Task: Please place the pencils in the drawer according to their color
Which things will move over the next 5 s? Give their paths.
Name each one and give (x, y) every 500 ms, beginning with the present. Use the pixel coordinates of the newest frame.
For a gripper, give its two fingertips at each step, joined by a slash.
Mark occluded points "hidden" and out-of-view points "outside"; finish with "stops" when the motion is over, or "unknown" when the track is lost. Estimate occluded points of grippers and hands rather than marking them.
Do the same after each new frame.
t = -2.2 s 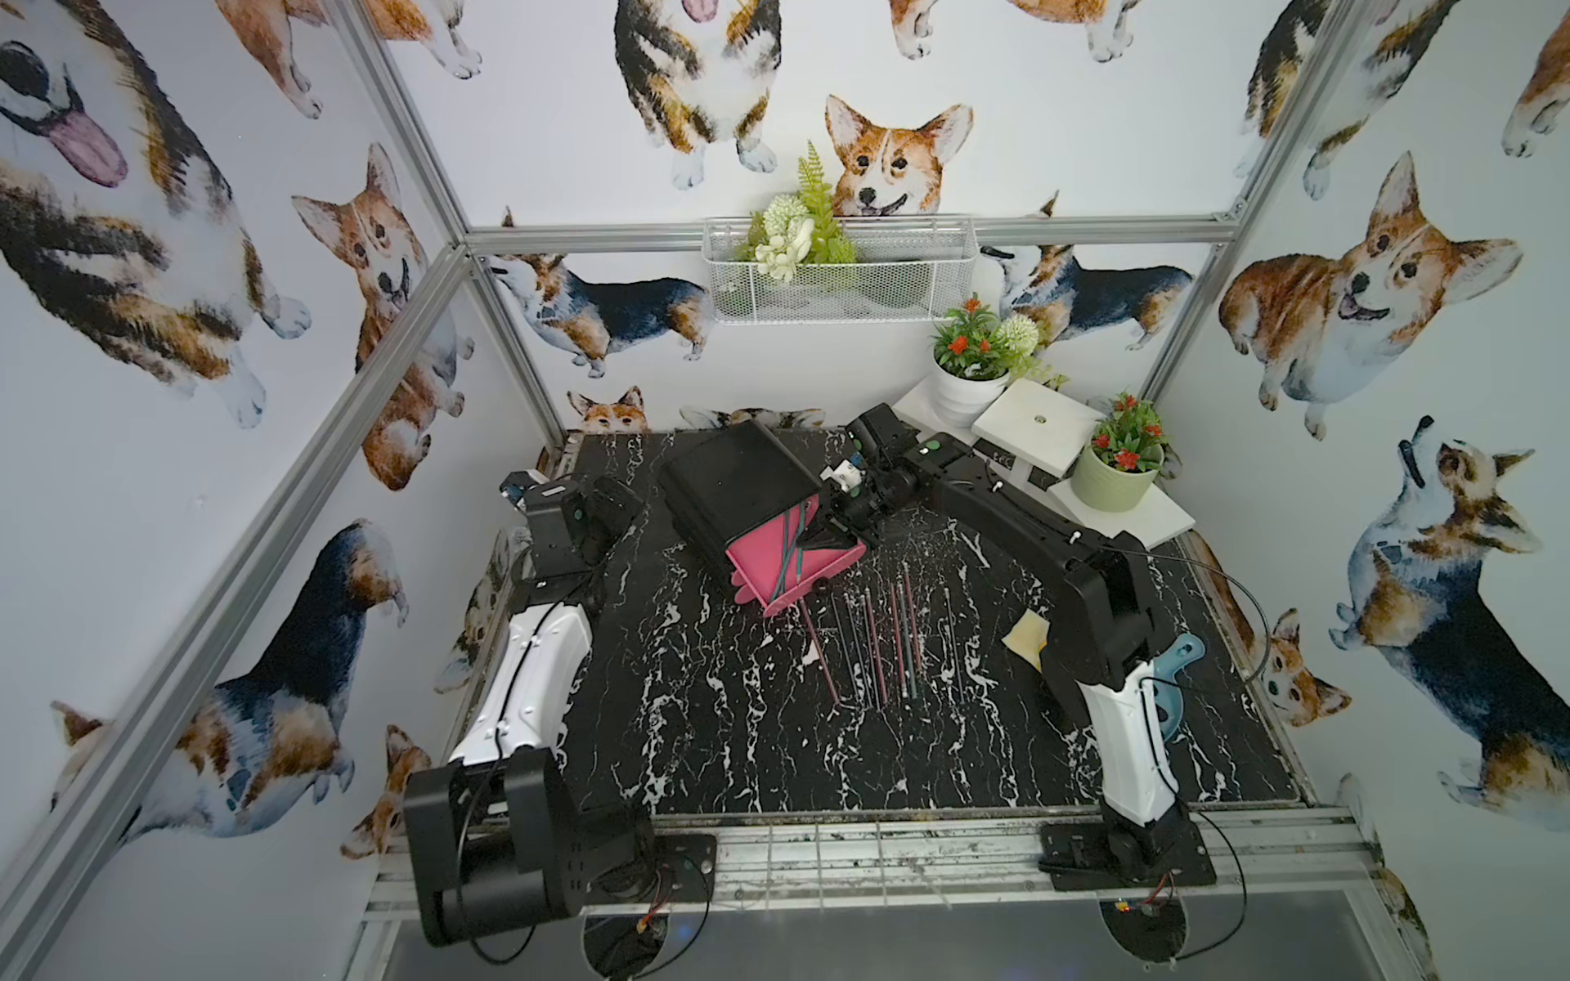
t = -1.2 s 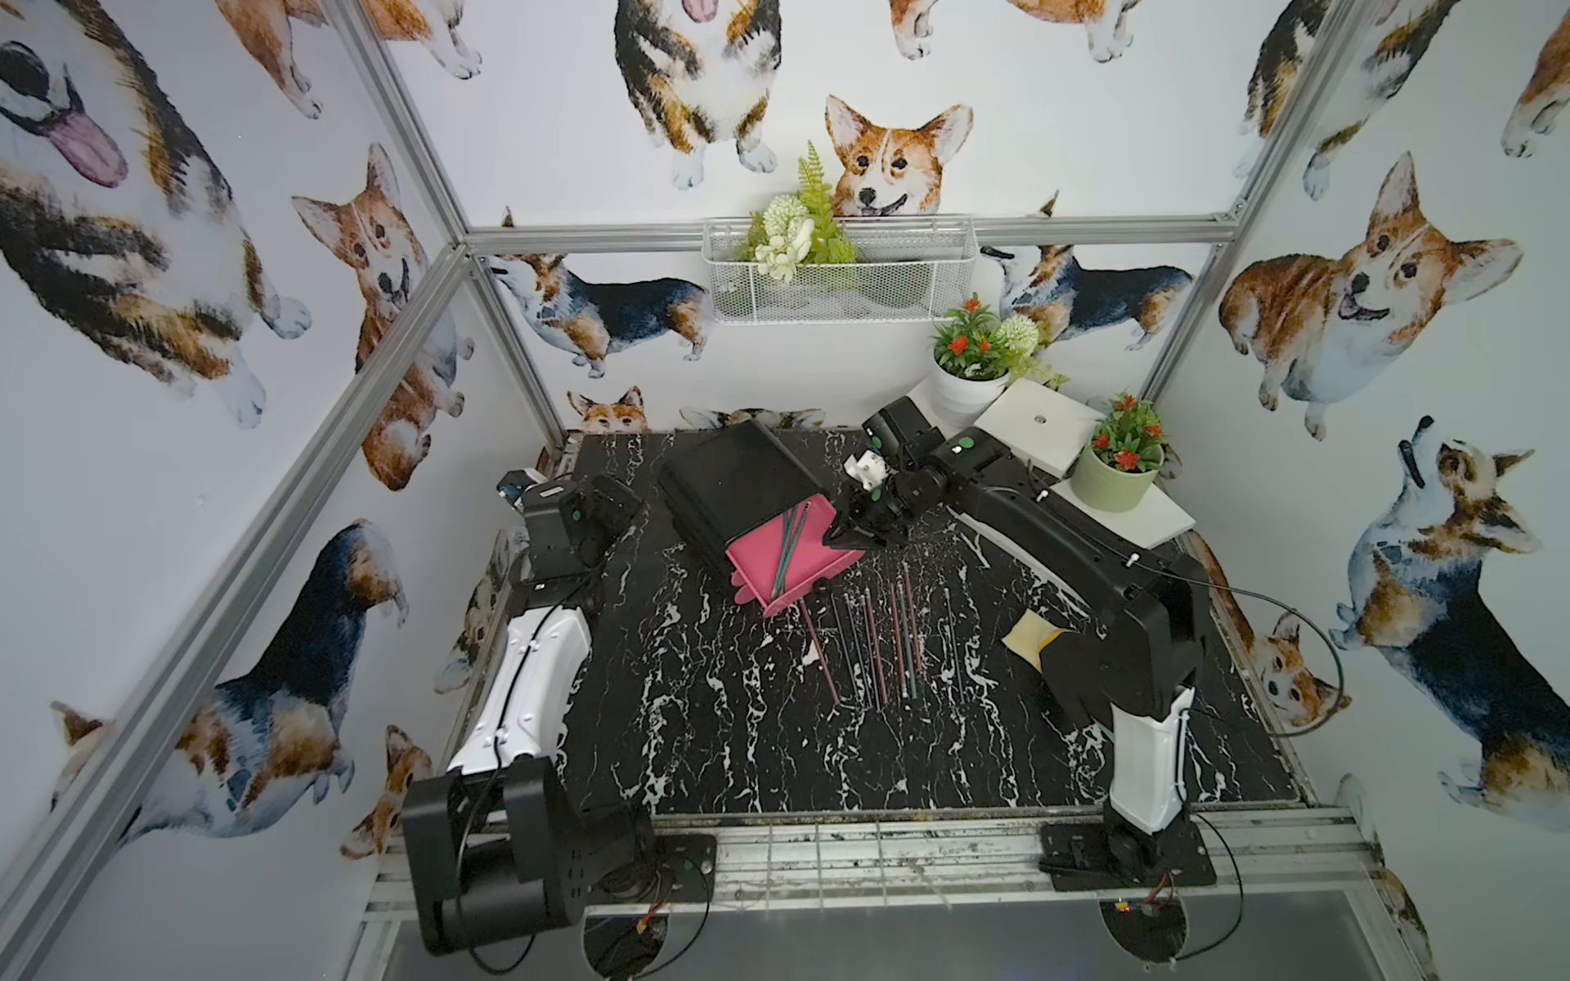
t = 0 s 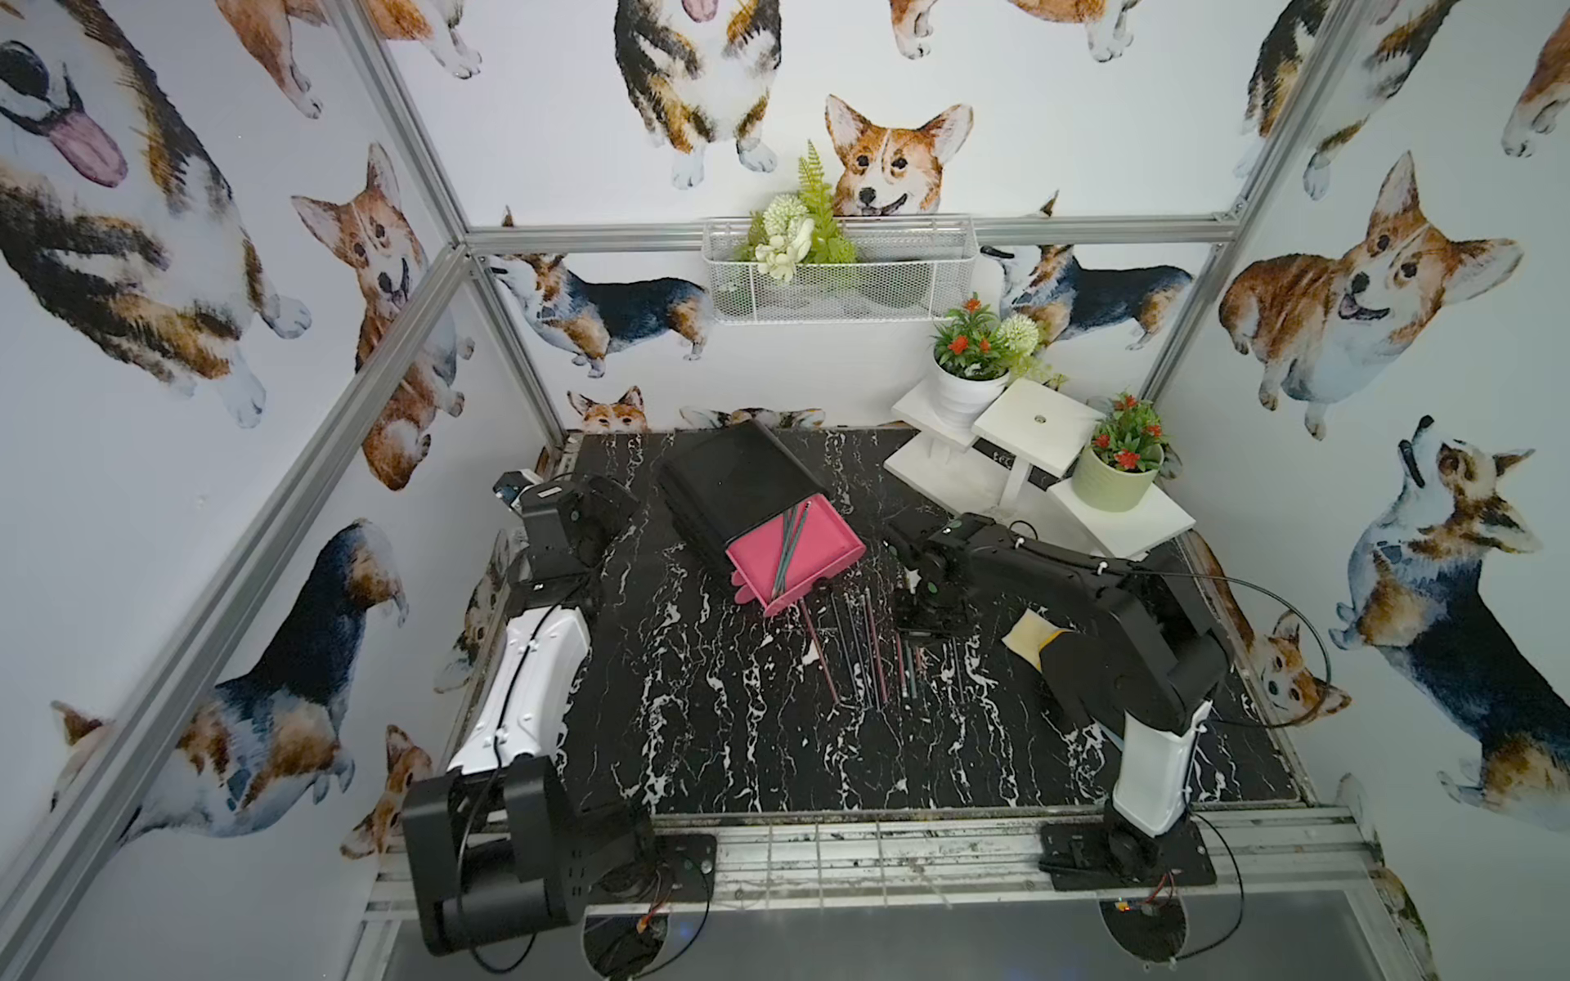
teal pencil: (893, 645) (893, 645) (893, 645) (893, 645) (893, 645) (894, 641) (904, 607) (853, 579) (818, 566) (802, 564) (784, 562)
right gripper: (895, 630)/(913, 633) (890, 633)/(905, 636) (888, 639)/(903, 641) (888, 645)/(902, 645) (891, 643)/(898, 643) (892, 639)/(899, 639) (902, 609)/(909, 611) (850, 580)/(856, 584) (816, 567)/(821, 572) (801, 567)/(806, 572) (793, 554)/(799, 559)

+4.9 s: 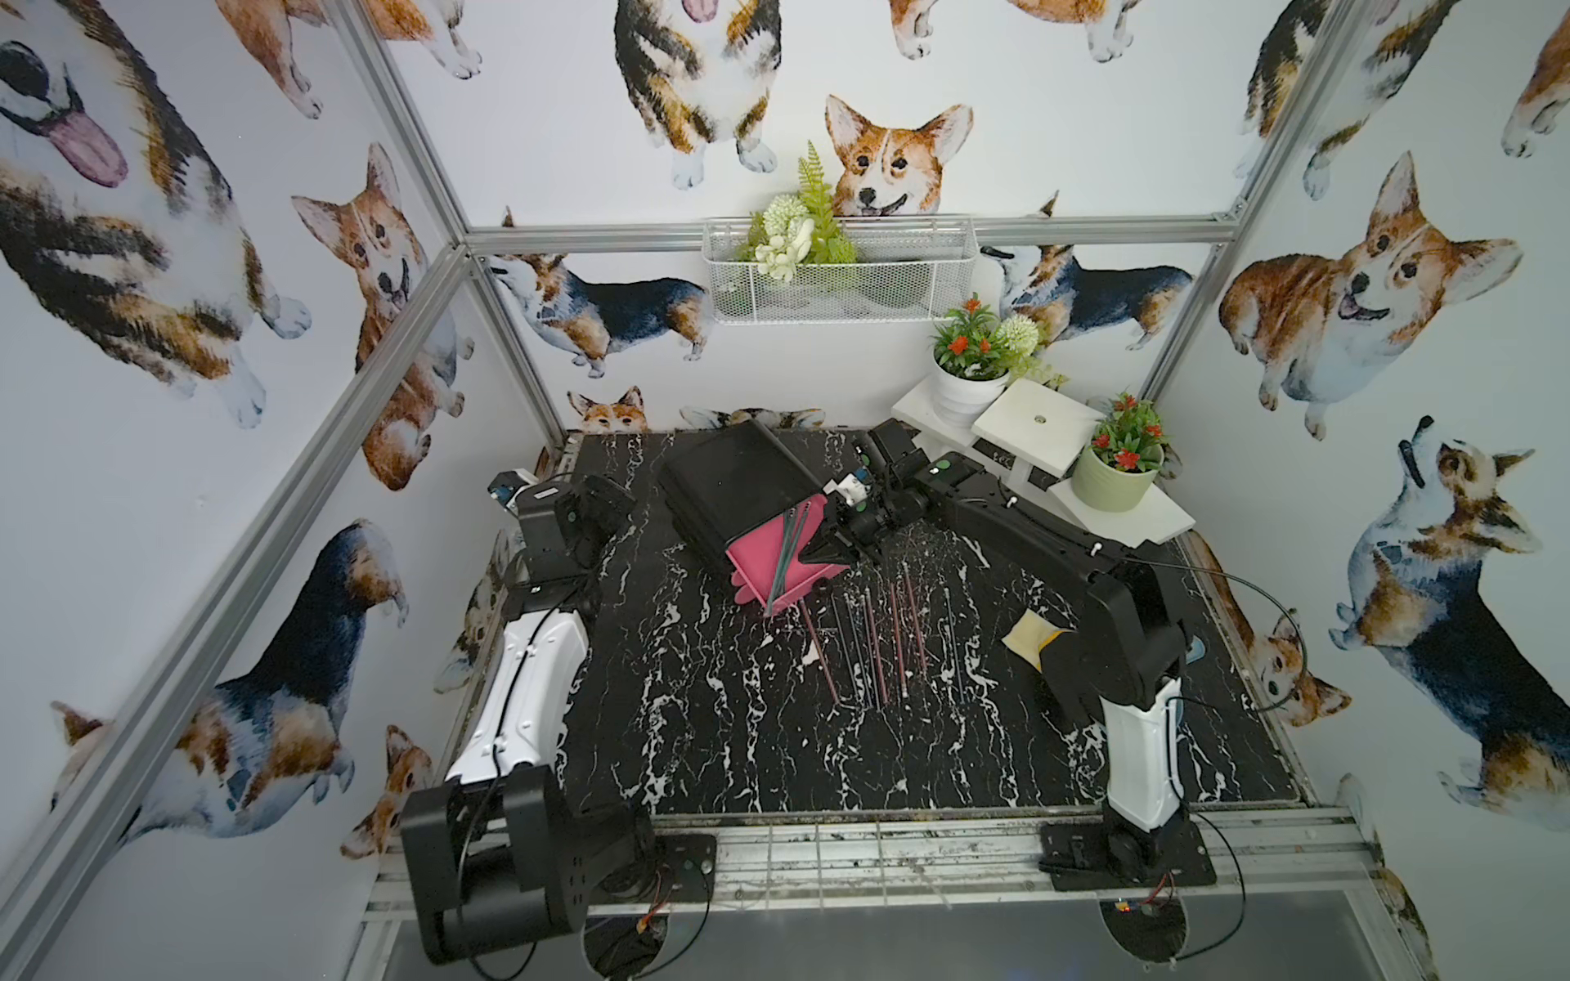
right gripper: (795, 557)/(800, 562) (787, 545)/(794, 550) (779, 554)/(788, 560) (771, 571)/(782, 577) (763, 588)/(776, 595) (763, 593)/(775, 601) (769, 582)/(781, 589) (787, 584)/(798, 590) (810, 590)/(819, 596) (833, 597)/(841, 602) (825, 583)/(832, 588)

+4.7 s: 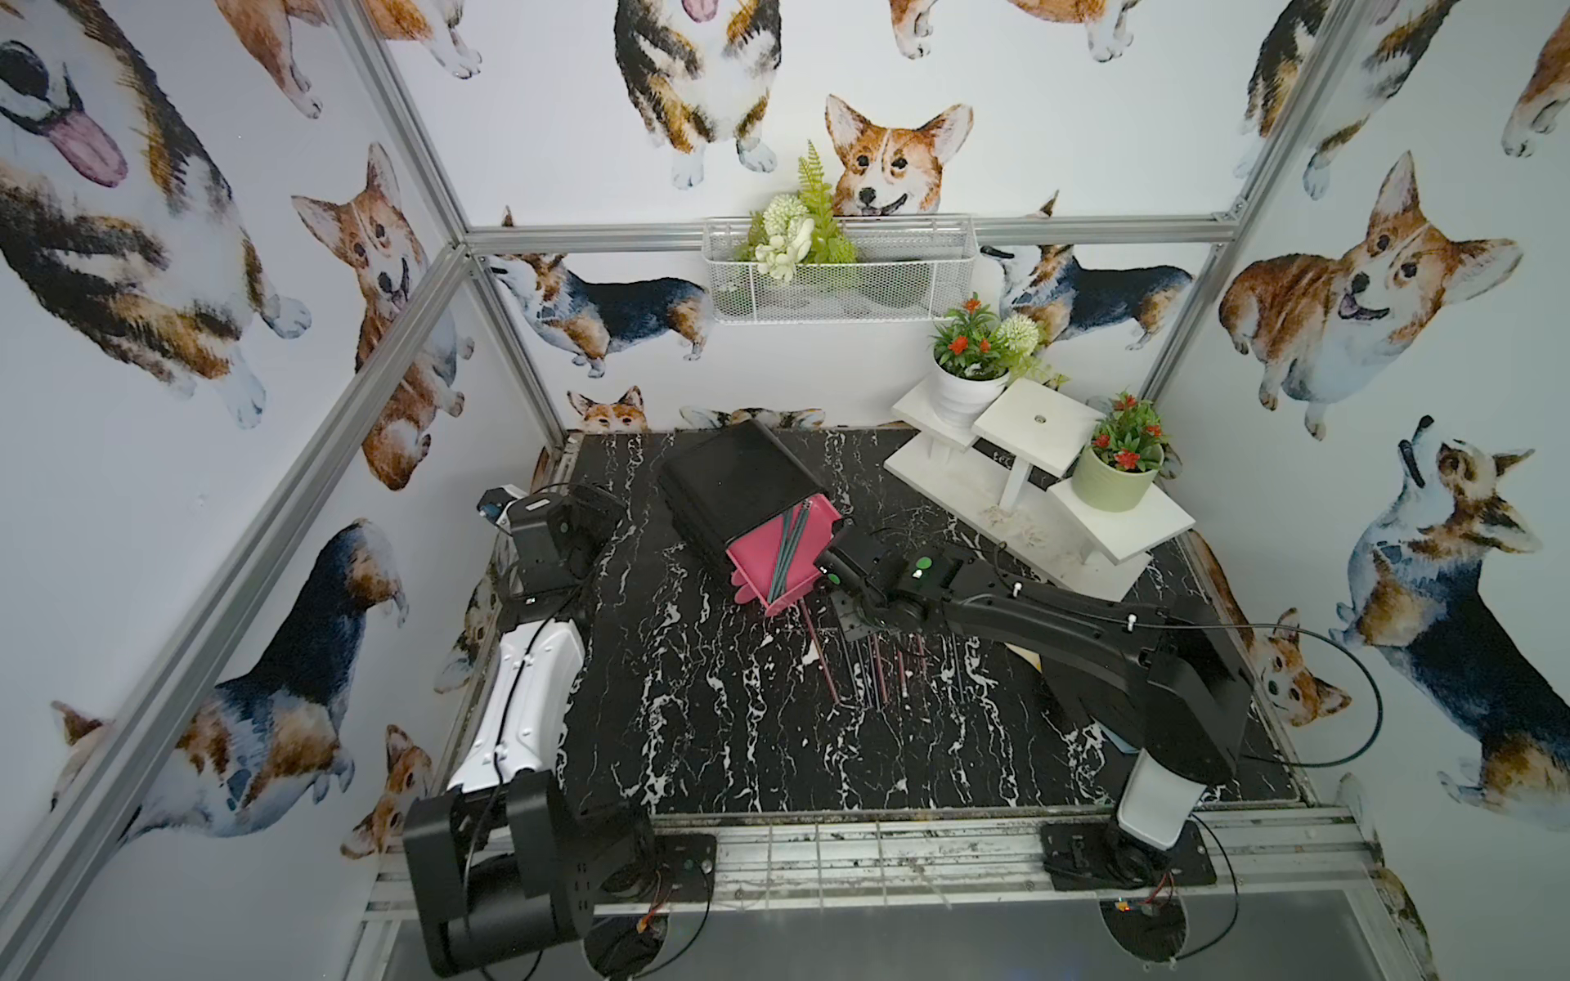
teal pencil: (792, 544) (790, 542) (761, 515) hidden hidden hidden hidden hidden hidden hidden hidden
teal pencil: (788, 554) (785, 549) (758, 522) hidden hidden hidden hidden hidden hidden hidden hidden
pink drawer with black knob: (792, 547) (785, 542) (758, 515) stops
right gripper: (832, 594)/(839, 598) (819, 574)/(827, 579) (792, 547)/(800, 552) (785, 539)/(792, 544) (780, 535)/(788, 540) (801, 551)/(808, 564) (795, 557)/(805, 571) (786, 554)/(797, 568) stops

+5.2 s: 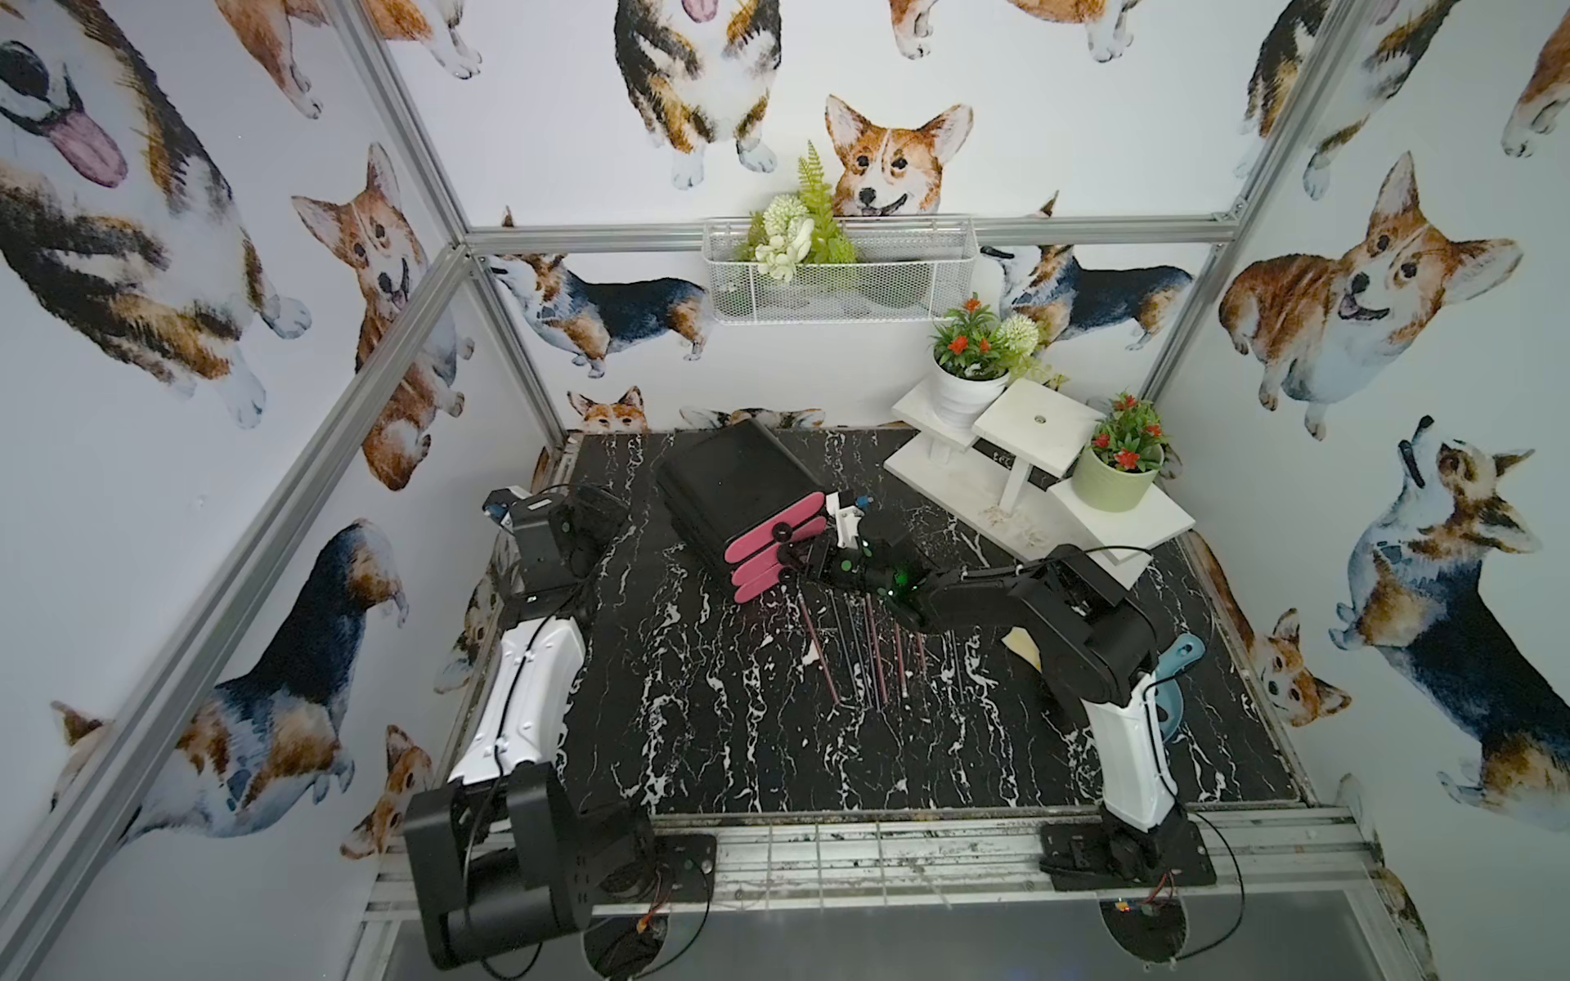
pink drawer with black knob: (758, 530) (770, 542) (785, 557) (788, 562) stops
right gripper: (785, 557)/(792, 564) (800, 571)/(807, 579) (817, 584)/(824, 591) (819, 589)/(827, 596) (826, 593)/(833, 600) (827, 594)/(836, 606) (872, 601)/(885, 613) (908, 616)/(924, 622) stops

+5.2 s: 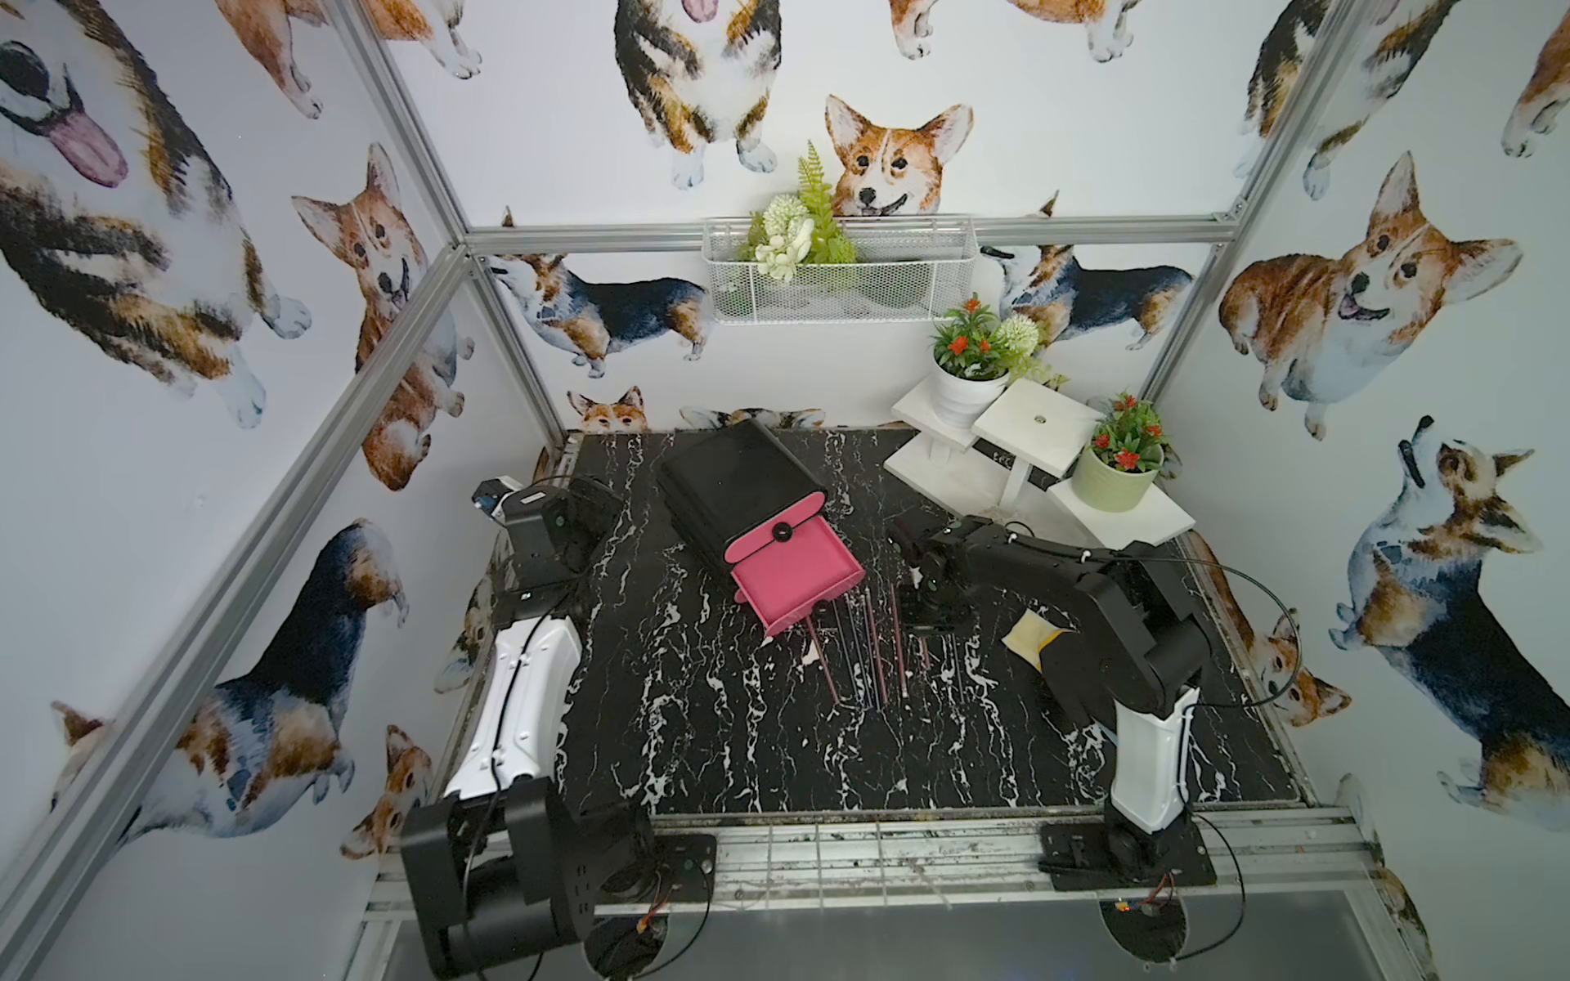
red pencil: (915, 625) (918, 623) (920, 596) (844, 591) (831, 584) (818, 577) (806, 572) (798, 573) stops
right gripper: (908, 623)/(922, 623) (913, 625)/(920, 625) (918, 603)/(925, 606) (841, 596)/(849, 598) (828, 588)/(836, 591) (815, 580)/(823, 583) (803, 573)/(811, 576) (794, 569)/(804, 575) (785, 564)/(797, 574) (832, 602)/(846, 608) (879, 640)/(895, 643)

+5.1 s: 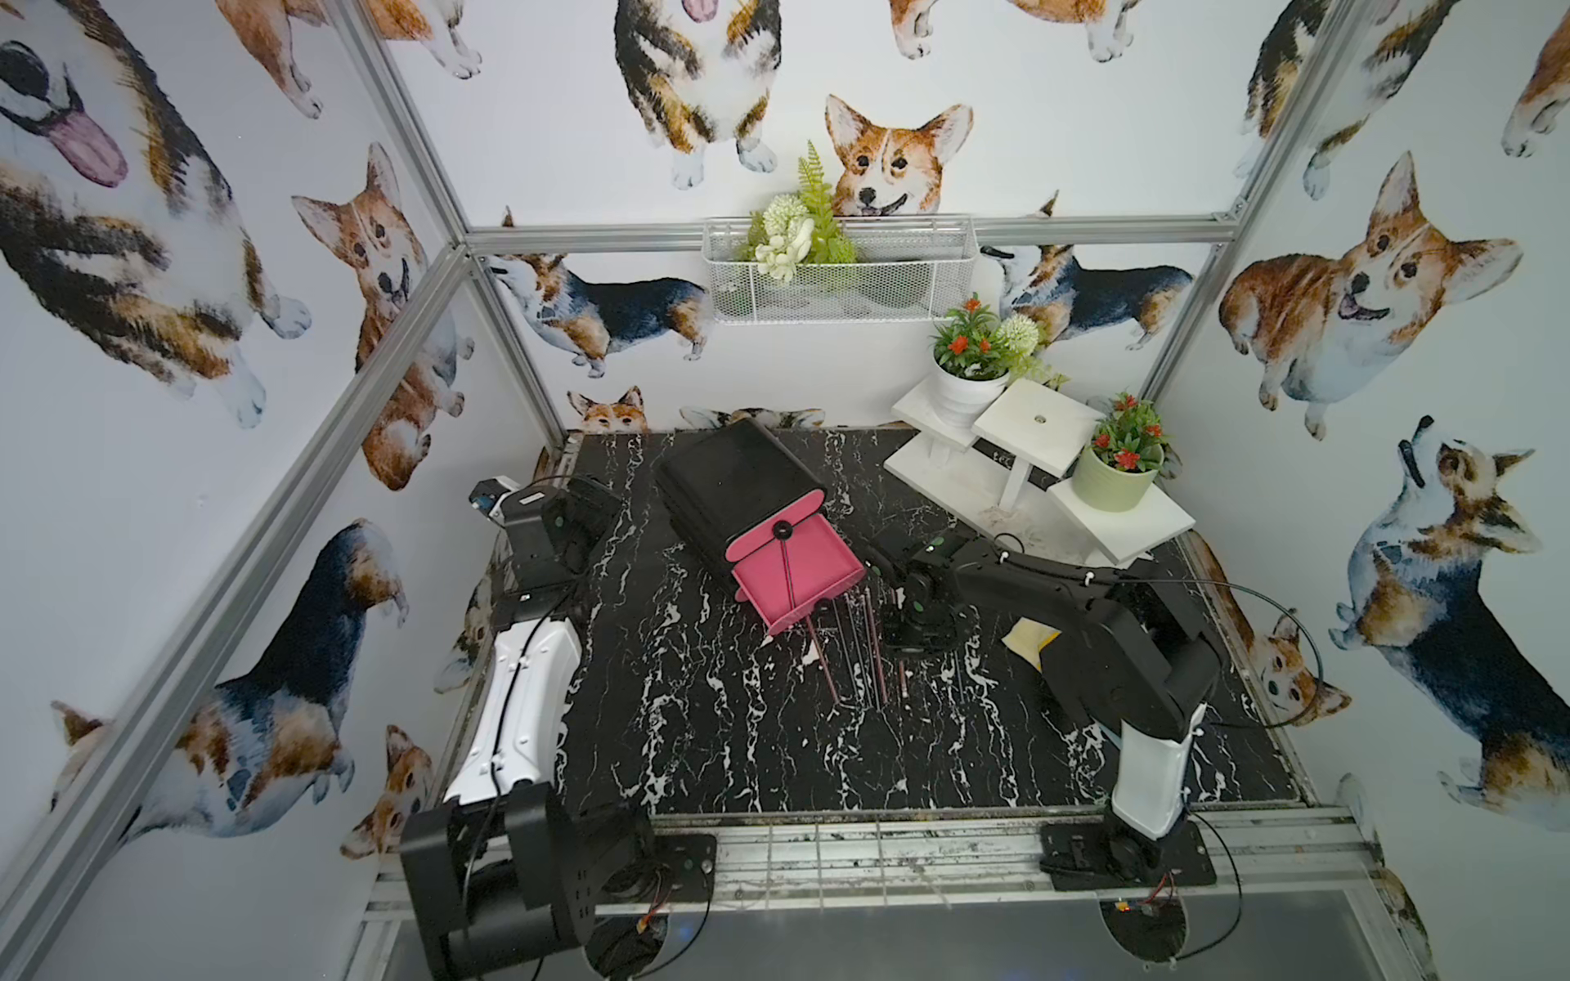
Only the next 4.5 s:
red pencil: (900, 638) (904, 636) (907, 634) (910, 624) (876, 590) (830, 582) (807, 585) (801, 579) stops
right gripper: (888, 647)/(905, 650) (894, 647)/(908, 648) (900, 646)/(911, 646) (905, 638)/(913, 638) (873, 607)/(880, 608) (828, 597)/(835, 600) (805, 598)/(812, 601) (800, 590)/(807, 592) (798, 580)/(806, 583) (796, 574)/(803, 578)

